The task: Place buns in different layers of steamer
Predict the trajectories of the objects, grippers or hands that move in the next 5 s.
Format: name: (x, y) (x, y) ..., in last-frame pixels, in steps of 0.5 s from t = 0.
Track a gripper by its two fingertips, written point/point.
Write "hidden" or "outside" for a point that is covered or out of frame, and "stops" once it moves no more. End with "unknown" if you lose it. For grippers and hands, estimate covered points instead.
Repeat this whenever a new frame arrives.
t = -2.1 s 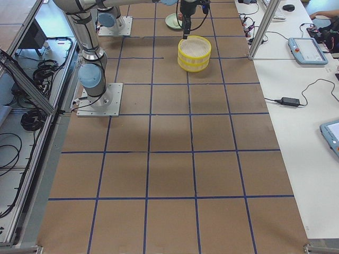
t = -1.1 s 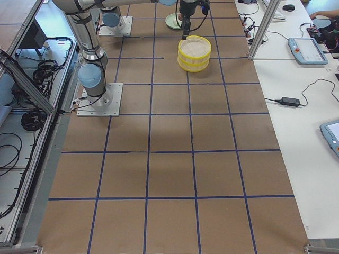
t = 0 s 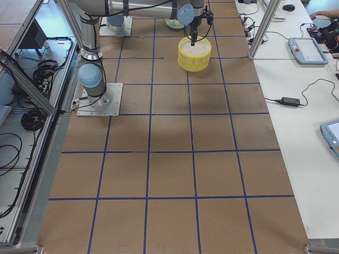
yellow steamer layer with white liner: (194, 51) (194, 51) (194, 51) (195, 51) (195, 51) (196, 52) (196, 56) (196, 68) (196, 79) (199, 70) (198, 63)
right gripper: (192, 46)/(194, 43) (193, 52)/(195, 49) (194, 59)/(196, 56) (195, 62)/(196, 59) (196, 63)/(197, 60) (197, 64)/(198, 61) (198, 69)/(199, 66) (200, 80)/(201, 78) (202, 91)/(203, 89) (202, 82)/(203, 80) (199, 74)/(200, 72)
left gripper: outside outside outside (183, 12)/(187, 12) (185, 12)/(189, 12) (187, 12)/(191, 12) (189, 17)/(193, 17) (192, 27)/(196, 27) (194, 37)/(198, 37) (193, 27)/(197, 27) (188, 20)/(192, 20)

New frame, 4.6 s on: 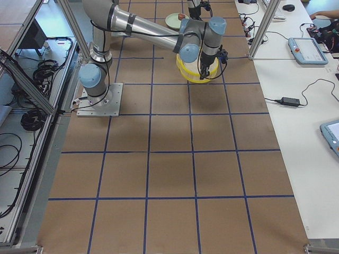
yellow steamer layer with white liner: (199, 68) (198, 61) (196, 55) (195, 53) (195, 53) (195, 53) stops
brown bun: (182, 17) hidden hidden hidden hidden hidden (186, 8) (190, 9) hidden hidden hidden
right gripper: (202, 79)/(203, 77) (198, 72)/(200, 70) (195, 65)/(196, 63) (194, 63)/(195, 61) (193, 63)/(194, 61) (193, 63)/(194, 61) (192, 63)/(193, 61) (191, 64)/(192, 61) (194, 64)/(195, 61) (197, 63)/(198, 60) (194, 57)/(195, 54)
left gripper: (193, 24)/(197, 24) (187, 19)/(191, 19) (181, 14)/(185, 14) (180, 15)/(185, 15) (180, 17)/(185, 17) (182, 14)/(186, 14) (184, 9)/(188, 8) (188, 9)/(192, 8) (191, 19)/(195, 18) (193, 32)/(197, 31) outside

